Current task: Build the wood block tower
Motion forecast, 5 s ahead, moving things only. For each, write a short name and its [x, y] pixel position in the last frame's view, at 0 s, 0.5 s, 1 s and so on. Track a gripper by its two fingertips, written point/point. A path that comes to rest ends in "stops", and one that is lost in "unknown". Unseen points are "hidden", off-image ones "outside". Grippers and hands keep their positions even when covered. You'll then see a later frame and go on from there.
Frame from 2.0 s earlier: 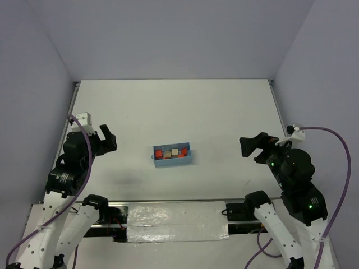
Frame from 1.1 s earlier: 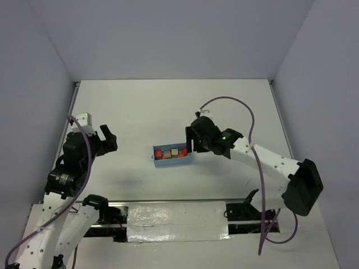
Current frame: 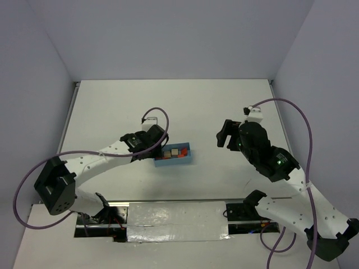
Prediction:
blue plastic box: [172, 155] [171, 155] [135, 125] [131, 126] [136, 127] [142, 132] [141, 133] [139, 134] [140, 139] [141, 138] [143, 138]
red cube: [158, 154] hidden hidden hidden hidden hidden hidden hidden [150, 148] stops
natural wood cube: [174, 152] [174, 152] hidden hidden [146, 127] hidden hidden hidden [164, 150] stops
red roof-shaped block: [184, 151] [185, 154] [143, 124] hidden [150, 124] hidden hidden hidden [162, 138] stops
long natural wood block: [167, 154] [167, 154] hidden hidden hidden hidden hidden hidden [150, 138] [151, 137] [152, 136]
robot's left gripper: [147, 152]/[157, 152] [152, 152]/[152, 152] [114, 126]/[114, 126] [107, 136]/[107, 136] [124, 142]/[124, 141] [126, 156]/[135, 152] [144, 157]/[159, 151] [137, 143]/[154, 139] [133, 127]/[149, 133] [136, 126]/[150, 132] [137, 130]/[151, 137]
robot's right gripper: [218, 134]/[236, 136] [220, 136]/[238, 137] [220, 139]/[239, 140] [217, 143]/[235, 143] [216, 143]/[234, 143] [216, 143]/[234, 143] [215, 144]/[233, 143] [214, 146]/[231, 144] [207, 151]/[224, 146] [204, 155]/[219, 147] [203, 156]/[219, 147]

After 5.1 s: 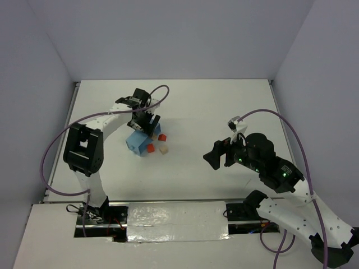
blue plastic box: [143, 138] [158, 132] [175, 129] [177, 117] [174, 110] [180, 119] [195, 121] [231, 105] [249, 97] stops
red cube: [150, 148] [161, 147] stops
red cube: hidden hidden [178, 135] [183, 139] hidden hidden hidden hidden [184, 139] stops
long natural wood block: [153, 136] hidden [186, 130] [188, 130] hidden hidden hidden hidden [188, 131] stops
robot's left gripper: [138, 130]/[151, 136] [152, 120]/[165, 127] [172, 114]/[184, 123] [176, 112]/[190, 119] [157, 104]/[173, 103] [172, 124]/[183, 123] [162, 117]/[177, 114] [123, 134]/[142, 134] [131, 147]/[148, 151] [131, 146]/[148, 150] [130, 142]/[148, 142]
robot's right gripper: [203, 156]/[219, 147] [204, 154]/[220, 147] [212, 148]/[230, 143] [216, 145]/[235, 142] [204, 137]/[220, 135] [189, 121]/[201, 123] [200, 114]/[200, 114] [255, 93]/[255, 93] [254, 93]/[257, 93] [251, 86]/[263, 86] [205, 90]/[224, 90]

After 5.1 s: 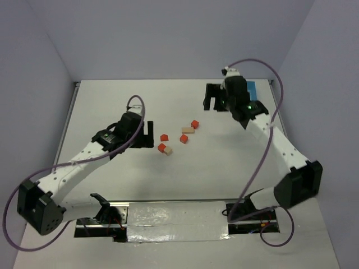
red cube: [162, 148] [162, 148] [162, 148] [162, 148] [162, 148] [159, 147] [131, 121] [125, 120] stops
natural wood cube: [168, 151] [168, 151] [168, 151] [168, 151] [168, 151] [165, 150] [137, 120] [131, 119] [131, 119] hidden hidden
robot's left gripper: [135, 140]/[153, 141] [156, 136]/[170, 140] [158, 139]/[174, 145] [158, 145]/[173, 151] [160, 146]/[171, 151] [157, 145]/[169, 150] [127, 122]/[139, 119] [122, 121]/[133, 117] [120, 122]/[135, 117] [139, 124]/[139, 124] [137, 128]/[137, 128]
robot's right gripper: [205, 102]/[224, 102] [209, 138]/[227, 135] [205, 142]/[223, 139] [204, 143]/[221, 140] [204, 143]/[221, 139] stops

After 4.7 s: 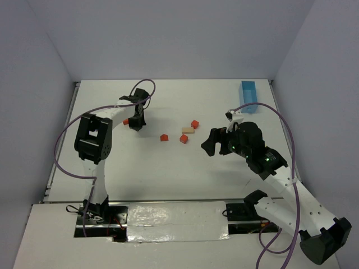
robot's left gripper: [137, 130]/[137, 130] [135, 127]/[135, 127] [133, 124]/[133, 124] [136, 125]/[136, 125] [125, 118]/[125, 118] [112, 128]/[112, 128] [118, 123]/[118, 123] [120, 121]/[120, 121] [121, 120]/[121, 120] [116, 126]/[119, 124] [165, 111]/[182, 114]
robot's right gripper: [202, 145]/[218, 140] [202, 145]/[218, 140] [201, 145]/[217, 141] [201, 146]/[217, 141] [200, 146]/[216, 141] [199, 147]/[215, 142] [199, 148]/[215, 142] [198, 149]/[214, 143] [198, 149]/[213, 143] [198, 149]/[213, 143] [210, 139]/[228, 136]

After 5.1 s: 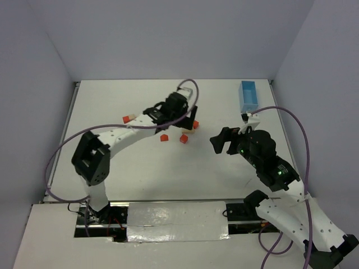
red cube: [184, 139] [184, 139] hidden hidden hidden hidden hidden [150, 130] stops
robot's left gripper: [174, 117]/[191, 122] [177, 134]/[190, 140] [181, 139]/[186, 142] [173, 131]/[179, 133] [147, 124]/[153, 124] [145, 133]/[155, 132] [144, 129]/[154, 128] stops
robot's right gripper: [211, 138]/[229, 136] [207, 142]/[225, 139] [206, 143]/[223, 139] [205, 144]/[222, 140] [203, 144]/[220, 140] [203, 145]/[219, 141] [202, 146]/[218, 141] [201, 147]/[217, 141] stops

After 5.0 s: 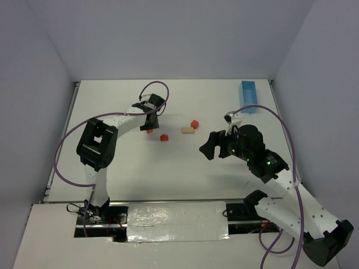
red cube: [150, 130] [149, 129] [129, 113] [119, 110] [124, 114] stops
robot's left gripper: [145, 129]/[152, 127] [146, 128]/[151, 127] [125, 112]/[131, 110] [115, 111]/[121, 110] [121, 114]/[126, 113] stops

